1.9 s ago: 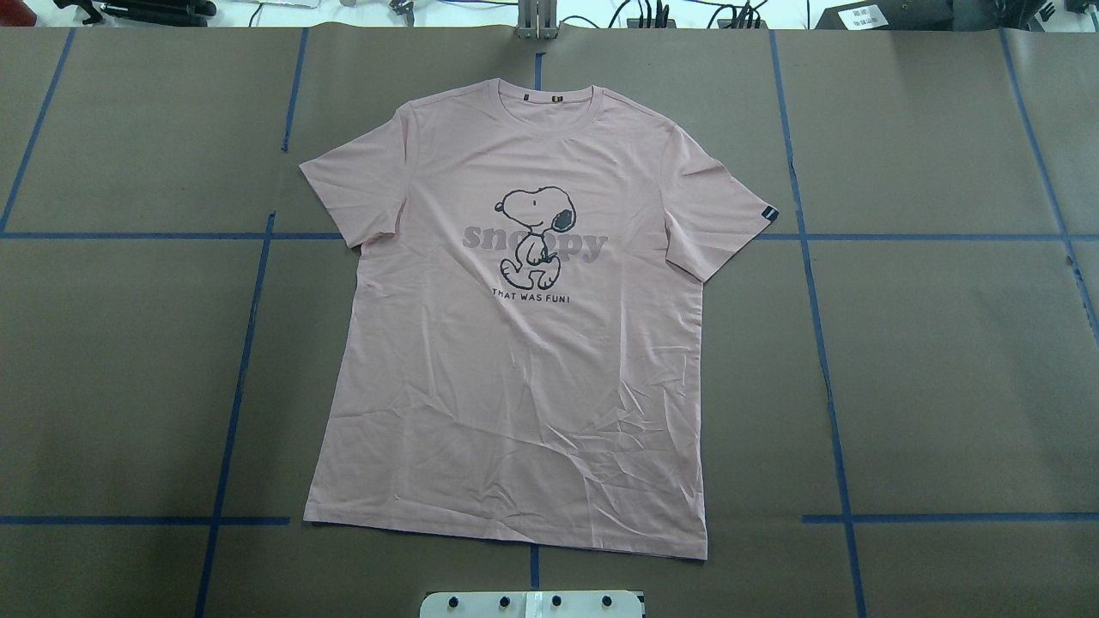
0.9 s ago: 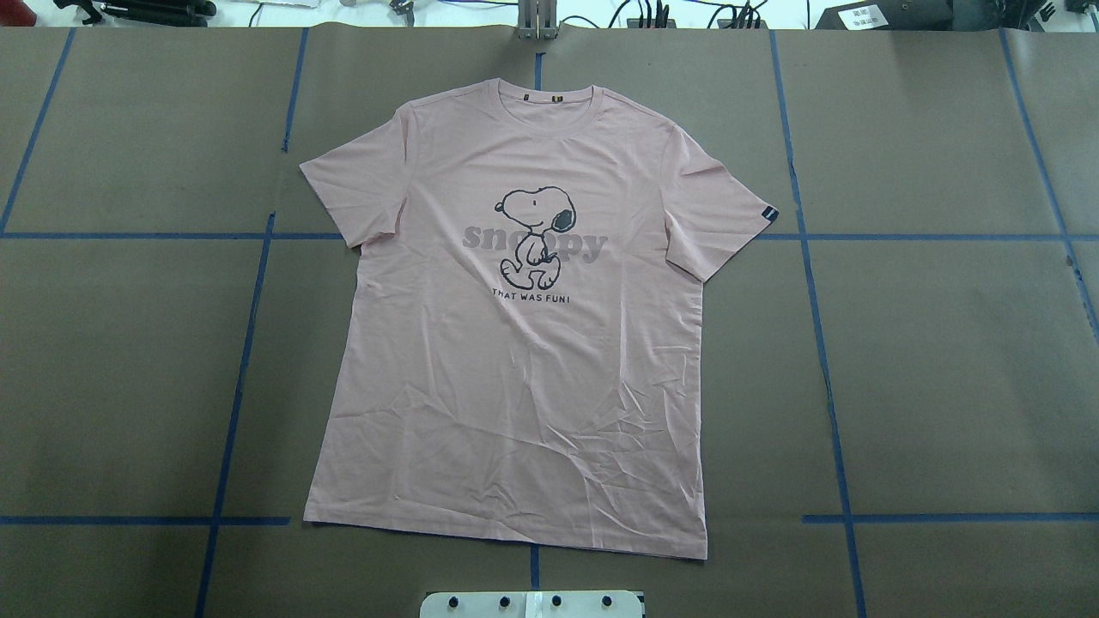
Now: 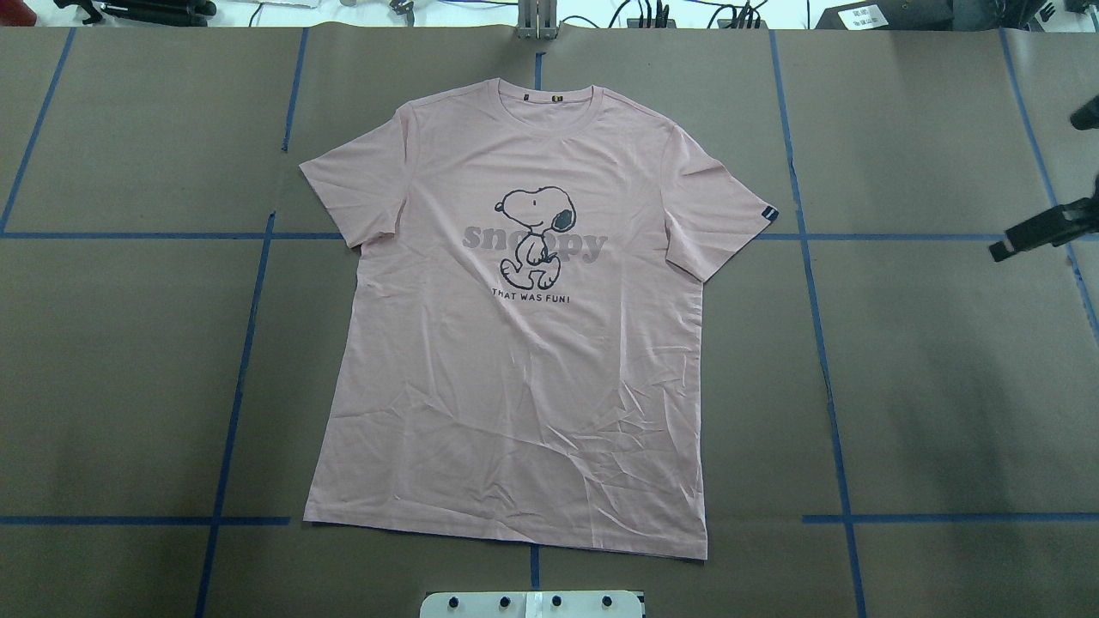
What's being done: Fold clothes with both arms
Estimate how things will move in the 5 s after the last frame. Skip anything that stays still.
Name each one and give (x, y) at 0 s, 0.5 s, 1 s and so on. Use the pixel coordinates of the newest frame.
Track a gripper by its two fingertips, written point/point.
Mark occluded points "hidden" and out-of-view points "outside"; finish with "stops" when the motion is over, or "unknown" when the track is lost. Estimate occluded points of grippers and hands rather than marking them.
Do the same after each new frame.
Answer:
robot's left gripper: outside outside outside outside outside outside outside outside outside (223, 185)/(276, 186) (279, 167)/(329, 167)
robot's right gripper: (988, 254)/(1042, 240) (775, 208)/(837, 210) (753, 189)/(799, 203) (749, 197)/(789, 209) (749, 204)/(774, 212) (738, 203)/(739, 203) (674, 195)/(675, 195) (636, 186)/(637, 186) (619, 180)/(653, 194) (627, 196)/(682, 220) (638, 216)/(695, 237)

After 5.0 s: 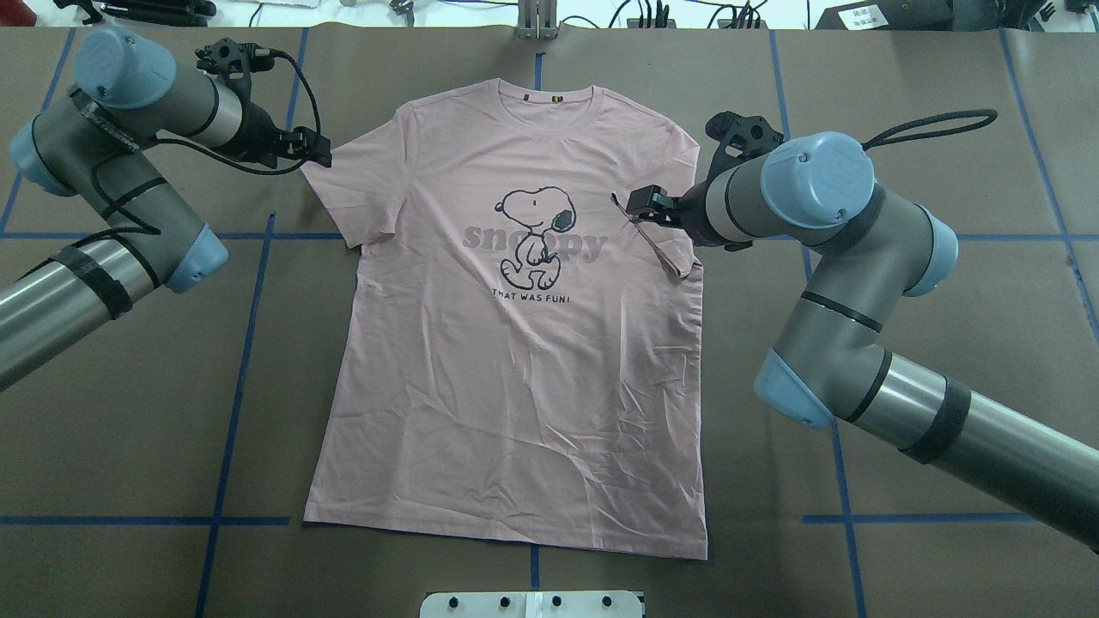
robot's left gripper: (280, 166)/(329, 166) (282, 165)/(327, 165) (297, 171)/(326, 172) (322, 168)/(323, 168) (403, 174)/(404, 173) (438, 178)/(439, 178) (446, 164)/(449, 163) (442, 200)/(480, 186) (454, 263)/(493, 245) (458, 277)/(497, 259) (457, 277)/(497, 259)
robot's right gripper: (637, 216)/(694, 237) (635, 219)/(692, 239) (635, 219)/(692, 240) (635, 218)/(692, 238) (637, 217)/(694, 238) (636, 220)/(693, 241) (634, 220)/(691, 240) (629, 246)/(688, 268) (638, 397)/(694, 429) (653, 482)/(705, 516) (667, 526)/(716, 562)

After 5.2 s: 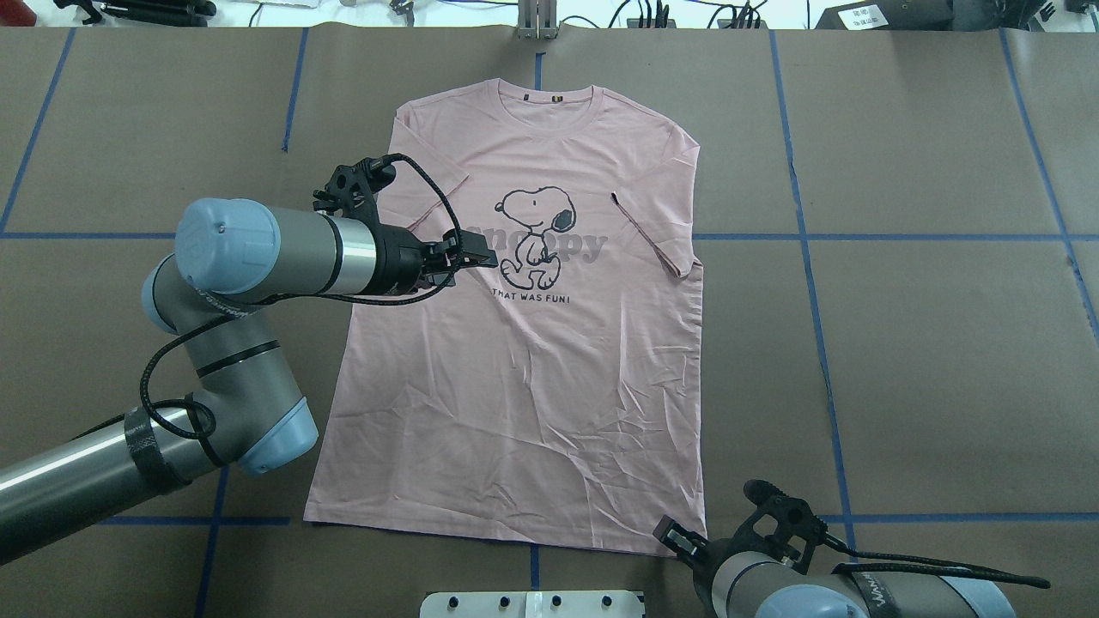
pink Snoopy T-shirt: (525, 318) (525, 318) (525, 318) (525, 318) (525, 318) (525, 318) (525, 318) (525, 319) (525, 319) (528, 330) (535, 359)
robot's left gripper: (457, 277)/(496, 259) (457, 276)/(496, 258) (439, 278)/(479, 258) (358, 369)/(405, 350) (275, 460)/(325, 442) (293, 499)/(344, 481) (296, 511)/(343, 495) (302, 513)/(333, 502) (313, 511)/(321, 508) (331, 529)/(332, 528) (355, 582)/(356, 581)
robot's right gripper: (670, 530)/(715, 563) (689, 544)/(696, 549) (688, 548)/(689, 549) (685, 549)/(686, 550) (678, 553)/(679, 554) (677, 556)/(678, 557) (677, 559)/(679, 560) (678, 560)/(679, 561) (678, 560)/(679, 561) (688, 559)/(689, 560) (737, 555)/(738, 556)

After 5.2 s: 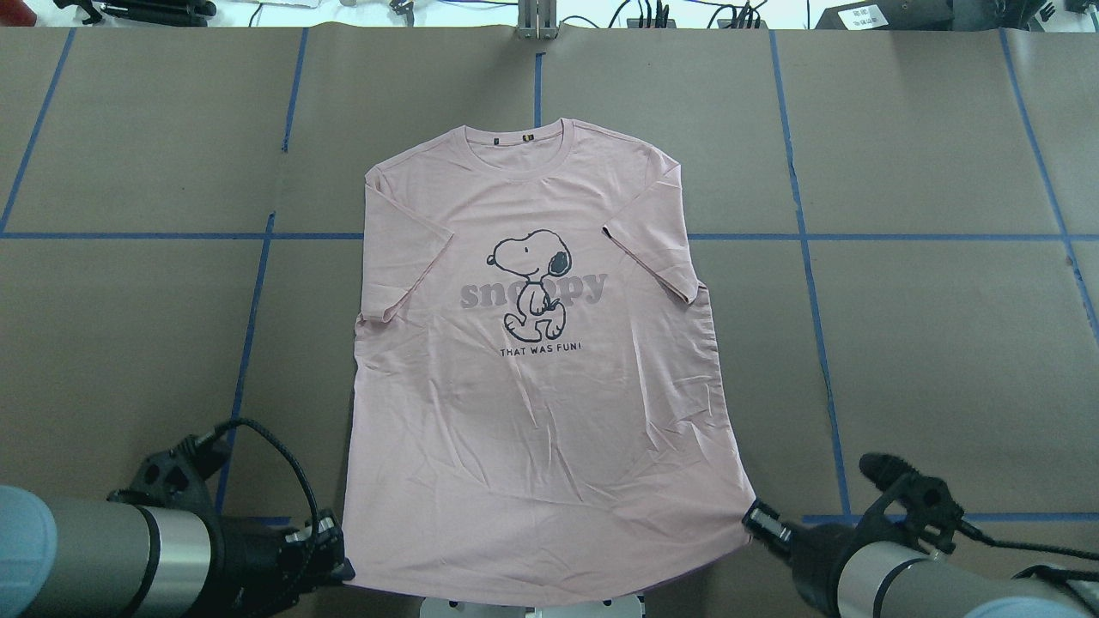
pink Snoopy T-shirt: (538, 369) (536, 290) (538, 259) (528, 238) stops
robot's left gripper: (350, 571)/(352, 570) (320, 392)/(322, 391) (343, 235)/(345, 235) (311, 169)/(312, 168) (315, 154)/(316, 153) (343, 147)/(345, 146) (354, 151)/(355, 150) (349, 160)/(359, 155) (336, 162)/(347, 156) (328, 166)/(339, 159) (328, 166)/(340, 159)
robot's right gripper: (751, 526)/(753, 527) (734, 337)/(735, 338) (728, 185)/(729, 186) (718, 129)/(719, 130) (695, 119)/(695, 120) (687, 126)/(688, 127) (686, 134)/(687, 135) (663, 136)/(688, 152) (677, 189)/(708, 211) (684, 277)/(718, 300) (684, 283)/(715, 304)

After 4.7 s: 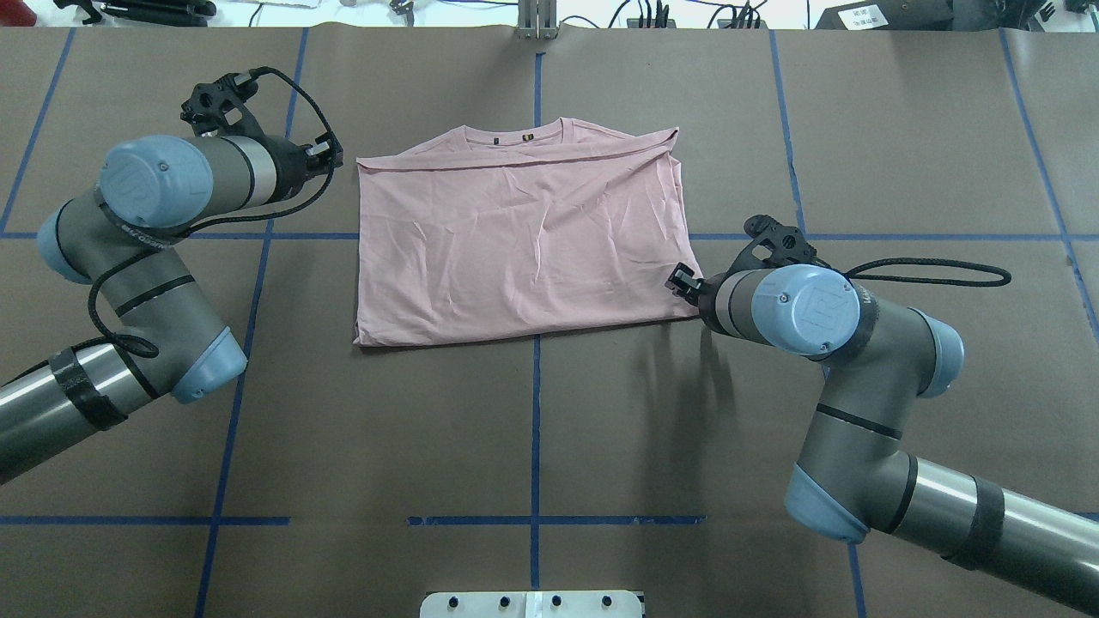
pink Snoopy T-shirt: (529, 239) (529, 239) (529, 239) (528, 239) (540, 259) (583, 323) (620, 379) (642, 414) stops
robot's left gripper: (328, 166)/(340, 159) (328, 166)/(340, 159) (330, 166)/(342, 159) (331, 166)/(343, 158) (335, 164)/(348, 156) (339, 165)/(352, 156) (350, 159)/(363, 149) (396, 233)/(413, 217) (400, 387)/(428, 369) (398, 416)/(432, 396) (408, 412)/(440, 393)
robot's right gripper: (680, 288)/(713, 310) (689, 277)/(719, 296) (687, 274)/(710, 289) (696, 278)/(697, 278) (719, 315)/(720, 315) (749, 495)/(749, 496) outside (743, 448)/(804, 496) (751, 317)/(812, 363) (749, 307)/(809, 352) (750, 307)/(810, 351)

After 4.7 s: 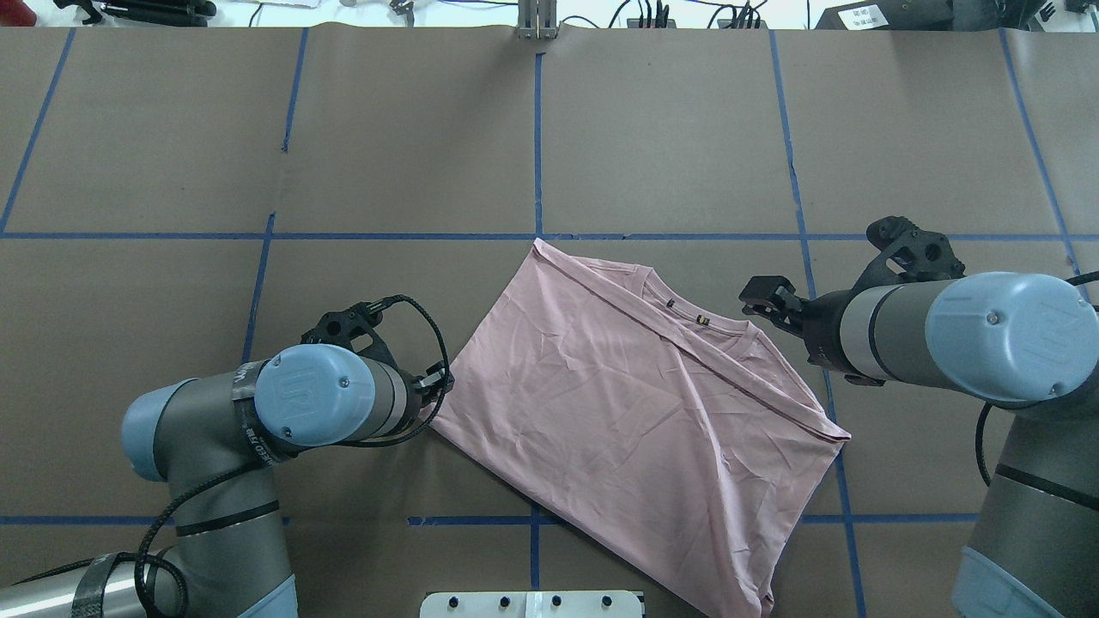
pink Snoopy T-shirt: (642, 414) (642, 414) (642, 414) (635, 409) (582, 375) (506, 307) stops
robot's left gripper: (404, 414)/(437, 394) (408, 413)/(440, 394) (412, 412)/(439, 396) (430, 396)/(430, 396) (386, 269)/(387, 268) (396, 129)/(398, 128) (387, 111)/(403, 101) (377, 131)/(398, 118) stops
robot's right gripper: (750, 307)/(810, 352) (748, 307)/(808, 352) (747, 307)/(807, 352) (750, 306)/(810, 351) (751, 309)/(811, 354) (741, 314)/(801, 359) (638, 348)/(696, 393) (570, 371)/(614, 410) (563, 393)/(605, 430) (571, 413)/(610, 446) (584, 423)/(604, 441)

